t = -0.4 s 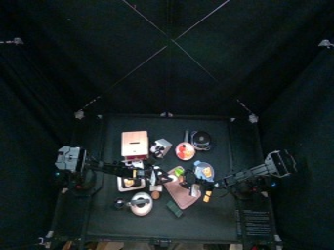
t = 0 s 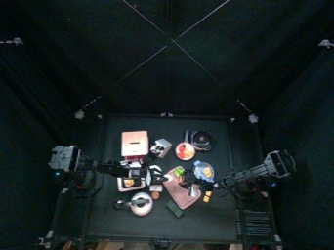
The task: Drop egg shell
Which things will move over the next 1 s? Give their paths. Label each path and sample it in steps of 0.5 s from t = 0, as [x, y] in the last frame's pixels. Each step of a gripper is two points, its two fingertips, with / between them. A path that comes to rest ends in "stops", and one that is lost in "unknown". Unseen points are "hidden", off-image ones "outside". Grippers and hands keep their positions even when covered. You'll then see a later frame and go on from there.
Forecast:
brown egg shell half: [182, 179] [178, 175] [169, 184]
robot's right gripper: [179, 185]/[181, 175] [174, 182]/[177, 171] [173, 182]/[176, 170]

